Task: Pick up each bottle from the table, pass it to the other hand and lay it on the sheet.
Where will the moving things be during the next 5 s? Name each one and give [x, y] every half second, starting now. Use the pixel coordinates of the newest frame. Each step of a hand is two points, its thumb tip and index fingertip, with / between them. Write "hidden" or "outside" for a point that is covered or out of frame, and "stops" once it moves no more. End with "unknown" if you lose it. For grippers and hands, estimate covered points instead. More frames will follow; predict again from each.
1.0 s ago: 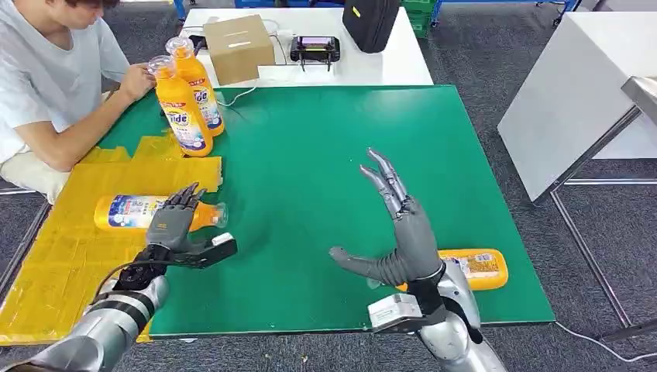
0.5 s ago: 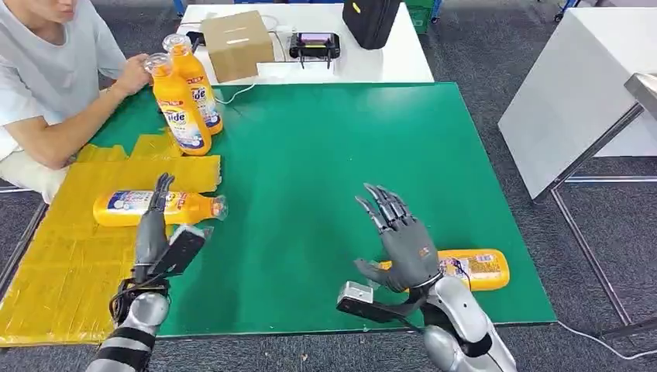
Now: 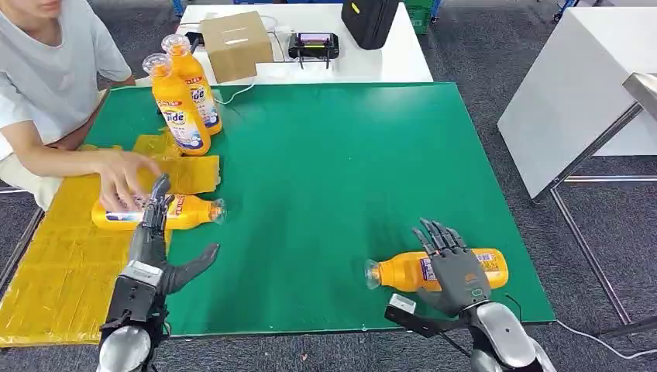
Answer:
orange detergent bottle: [157, 212] [113, 121] [114, 82] [132, 89] stops
orange detergent bottle: [439, 270] [439, 270] [439, 270] [426, 255] [418, 246] [413, 242] [400, 205] [359, 200] [300, 214] [264, 227] [259, 228]
left robot hand: [218, 246]/[166, 175] [230, 254]/[182, 175] [240, 256]/[194, 171] [246, 252]/[203, 164] [249, 248]/[206, 162] [251, 248]/[212, 163] [273, 263]/[244, 178] [282, 262]/[257, 178] [287, 257]/[265, 171] [288, 256]/[265, 169] [287, 253]/[271, 173]
right robot hand: [416, 291]/[414, 228] [438, 293]/[441, 232] [452, 295]/[457, 235] [434, 279]/[437, 224] [424, 268]/[426, 224] [421, 264]/[423, 225] [399, 234]/[417, 193] [356, 234]/[380, 194] [304, 254]/[323, 210] [277, 272]/[289, 222] [273, 273]/[285, 221]
human hand: [163, 174]/[147, 202] [115, 97]/[120, 113] [114, 62]/[130, 72] [129, 55]/[142, 67] [113, 45]/[119, 39] outside outside outside outside outside outside

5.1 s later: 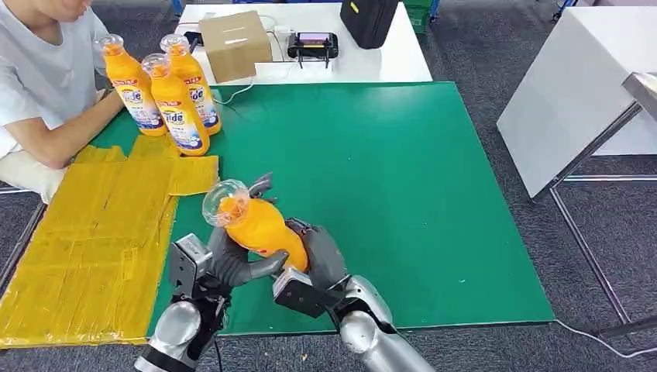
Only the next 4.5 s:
orange detergent bottle: [259, 228] [256, 229] [252, 226] [227, 214] [220, 208] [192, 215] [177, 214] [180, 206] [182, 202] [184, 198]
left robot hand: [286, 253]/[272, 174] [284, 252]/[271, 200] [280, 248]/[267, 199] [258, 230]/[233, 184] [249, 224]/[222, 180] [220, 226]/[211, 191] [203, 226]/[208, 192] [210, 231]/[210, 186] [223, 248]/[203, 192] [236, 265]/[196, 199]
right robot hand: [273, 273]/[284, 221] [267, 273]/[281, 223] [270, 276]/[292, 217] [303, 276]/[340, 193] [316, 269]/[357, 185] [323, 255]/[369, 168] [325, 250]/[373, 159] [329, 260]/[377, 170] [349, 274]/[399, 191] [370, 289]/[422, 212]

